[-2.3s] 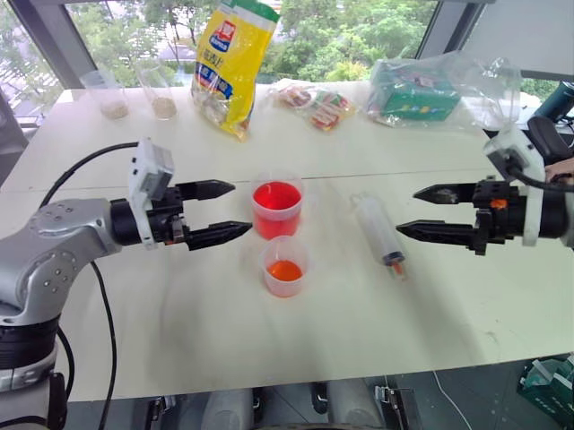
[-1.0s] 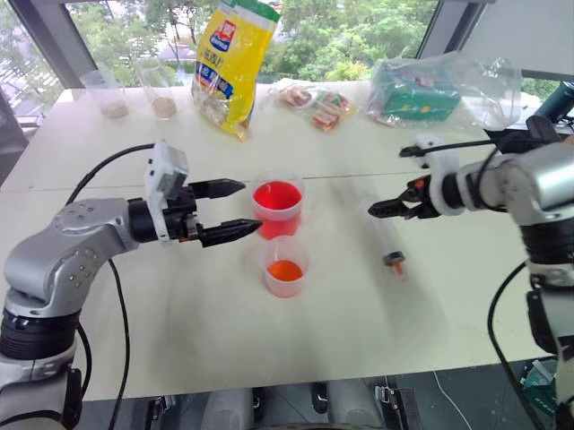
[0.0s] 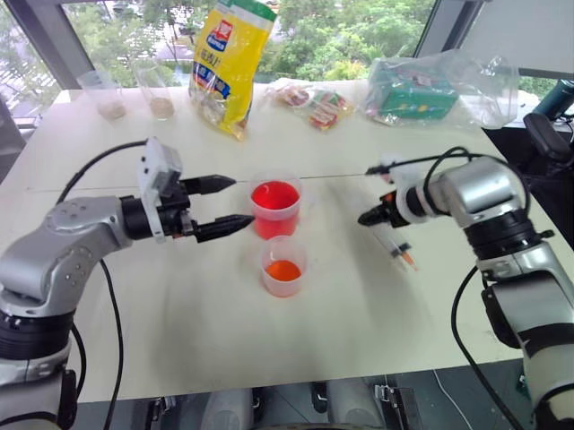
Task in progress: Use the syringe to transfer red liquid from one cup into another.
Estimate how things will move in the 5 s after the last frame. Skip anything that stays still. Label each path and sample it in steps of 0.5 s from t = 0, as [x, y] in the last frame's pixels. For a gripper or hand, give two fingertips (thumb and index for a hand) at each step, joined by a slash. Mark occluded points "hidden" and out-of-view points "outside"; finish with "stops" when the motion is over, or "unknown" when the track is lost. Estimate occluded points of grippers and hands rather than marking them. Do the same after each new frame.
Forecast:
clear plastic syringe: [379, 228] [305, 102] [280, 126] [279, 154] [277, 159] [274, 161] [273, 162] [272, 162] [274, 161] [275, 159] [277, 155]
left gripper: [237, 181]/[255, 218] [225, 149]/[245, 185] [241, 129]/[260, 167] [260, 125]/[276, 164] [262, 129]/[277, 168] [252, 128]/[268, 169] [256, 127]/[272, 167] [269, 123]/[283, 157] [277, 120]/[285, 139] [284, 116]/[287, 121] [287, 107]/[289, 111]
right gripper: [357, 221]/[363, 217] [282, 96]/[312, 86] [260, 122]/[291, 110] [260, 152]/[289, 138] [258, 158]/[286, 144] [256, 159]/[283, 146] [257, 162]/[282, 147] [257, 163]/[281, 147] [257, 160]/[282, 146] stops

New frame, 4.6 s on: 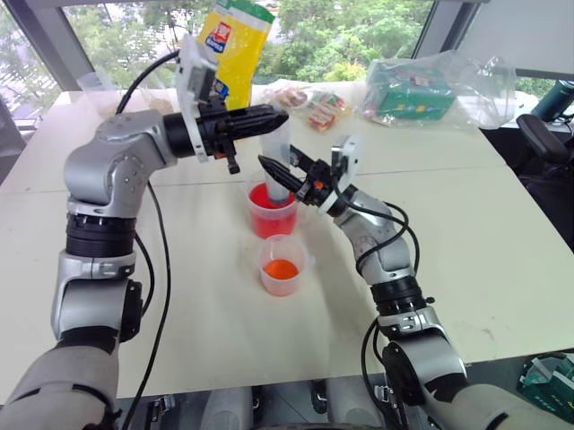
clear plastic syringe: [276, 158] [277, 154] [278, 159] [281, 168] [284, 176] [284, 191] [285, 193] [284, 195] [282, 198] [279, 197] [286, 178]
left gripper: [286, 113]/[289, 116] [287, 105]/[290, 110] [270, 104]/[277, 115] [244, 104]/[258, 127] [217, 105]/[239, 139] [242, 112]/[256, 138] [268, 122]/[276, 138] [291, 132]/[293, 138] [285, 135]/[288, 142] [281, 131]/[284, 144] [244, 124]/[256, 152]
right gripper: [258, 156]/[285, 143] [259, 157]/[286, 144] [259, 165]/[287, 150] [262, 176]/[290, 159] [265, 188]/[292, 168] [265, 202]/[292, 181] [266, 204]/[293, 182] [265, 206]/[292, 185] [262, 203]/[288, 181] [259, 200]/[286, 178] [265, 179]/[294, 161]

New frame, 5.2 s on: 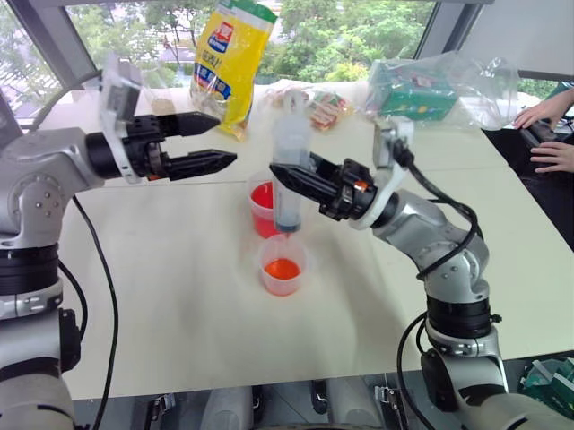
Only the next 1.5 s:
clear plastic syringe: [291, 165] [361, 168] [375, 228] [375, 230]
left gripper: [221, 121]/[238, 157] [228, 156]/[244, 192] [238, 176]/[255, 215] [233, 186]/[251, 225]
right gripper: [269, 166]/[300, 150] [343, 161]/[352, 159] [355, 217]/[361, 212] [369, 208]/[394, 193]
hand on the right: [542, 144]/[531, 150] [544, 143]/[535, 148] [559, 162]/[553, 169] outside

